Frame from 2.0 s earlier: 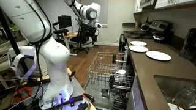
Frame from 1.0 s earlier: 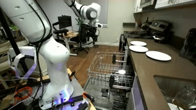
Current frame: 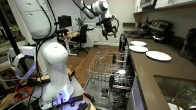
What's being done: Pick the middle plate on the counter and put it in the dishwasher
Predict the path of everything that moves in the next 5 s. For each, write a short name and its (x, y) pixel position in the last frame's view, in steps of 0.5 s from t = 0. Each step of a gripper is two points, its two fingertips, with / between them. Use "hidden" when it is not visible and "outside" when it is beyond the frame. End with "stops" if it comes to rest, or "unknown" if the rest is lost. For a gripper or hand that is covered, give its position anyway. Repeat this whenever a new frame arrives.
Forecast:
gripper: (115, 38)/(108, 40) (123, 40)/(115, 43) (125, 40)/(118, 43) (126, 40)/(119, 44) (129, 41)/(123, 46) (131, 41)/(125, 47) (132, 42)/(126, 47) (132, 43)/(126, 48) (132, 43)/(127, 47) (132, 42)/(127, 48) (133, 44)/(128, 49)

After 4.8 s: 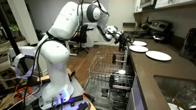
white plate: (139, 49) (139, 49) (139, 49) (139, 49) (139, 49) (139, 49) (138, 48) (137, 47) (136, 47) (134, 46) (132, 43)
gripper: (133, 44)/(127, 49) (134, 44)/(129, 49) (133, 46)/(130, 49) (134, 46)/(130, 50) (133, 47)/(130, 50) (132, 48)/(130, 50) (131, 47)/(131, 48) (131, 46)/(131, 47) (129, 45)/(129, 46) (128, 44)/(127, 45) (127, 42)/(126, 43)

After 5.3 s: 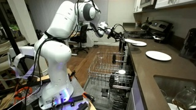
white plate: (130, 41) (128, 39) (123, 39) (120, 40) (118, 41) (117, 42) (117, 43) (117, 44) (117, 45) (116, 45) (115, 47)
gripper: (125, 40)/(125, 40) (121, 38)/(121, 38) (117, 38)/(116, 38) (113, 38)/(113, 39) (112, 39)/(112, 40) (112, 40)/(112, 40) (112, 41)/(112, 41) (112, 41)/(111, 42) (111, 42)/(111, 42) (111, 42)/(111, 42) (110, 44)/(110, 44)

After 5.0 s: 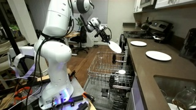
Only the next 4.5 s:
white plate: (115, 47) (113, 49) (113, 51) (112, 52) (111, 53) (110, 54) (108, 55) (108, 56) (109, 58) (111, 60)
gripper: (110, 44)/(110, 44) (109, 46)/(108, 46) (110, 48)/(109, 48) (109, 47)/(108, 47) (109, 48)/(108, 48) (108, 49)/(107, 49) (105, 50)/(105, 50) (106, 52)/(105, 52) (108, 53)/(107, 53) (108, 53)/(107, 53)

